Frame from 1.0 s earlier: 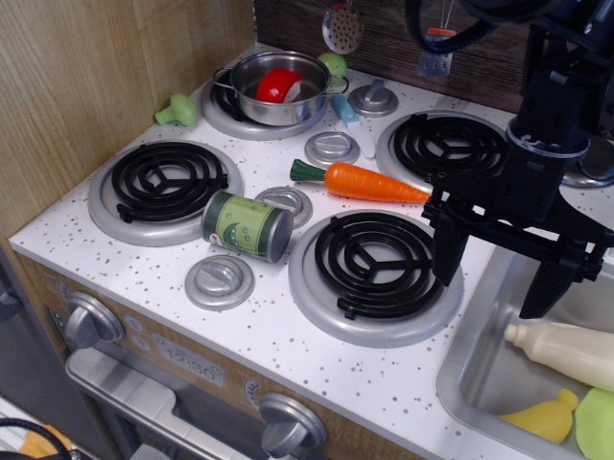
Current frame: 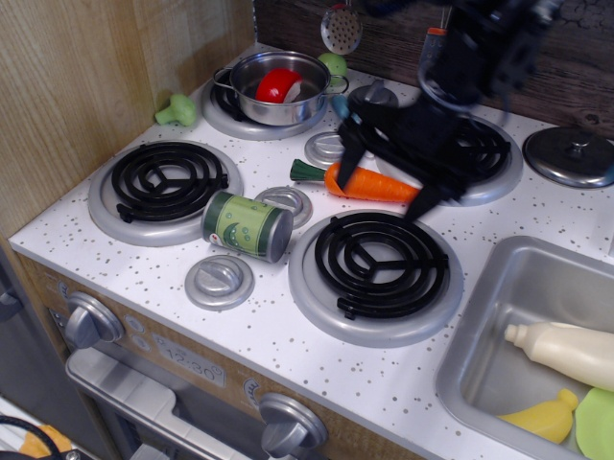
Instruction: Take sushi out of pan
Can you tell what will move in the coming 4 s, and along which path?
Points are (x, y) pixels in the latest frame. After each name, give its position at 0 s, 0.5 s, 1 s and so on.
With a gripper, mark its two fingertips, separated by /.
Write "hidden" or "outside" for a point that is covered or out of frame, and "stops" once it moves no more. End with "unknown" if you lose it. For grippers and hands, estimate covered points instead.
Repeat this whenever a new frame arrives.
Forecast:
red and white sushi: (279, 87) (279, 87) (279, 87) (279, 87) (272, 83) (263, 78) (251, 82) (233, 87) (209, 92)
silver pan: (280, 88) (280, 88) (280, 88) (280, 88) (280, 88) (280, 88) (274, 90) (269, 91) (267, 92)
black robot gripper: (341, 188)/(408, 222) (261, 90)/(314, 129) (233, 49)/(281, 84) (252, 61)/(295, 84) (253, 69)/(291, 86) (249, 75)/(282, 89) (240, 81)/(270, 95) (221, 86)/(252, 101) (198, 89)/(231, 105)

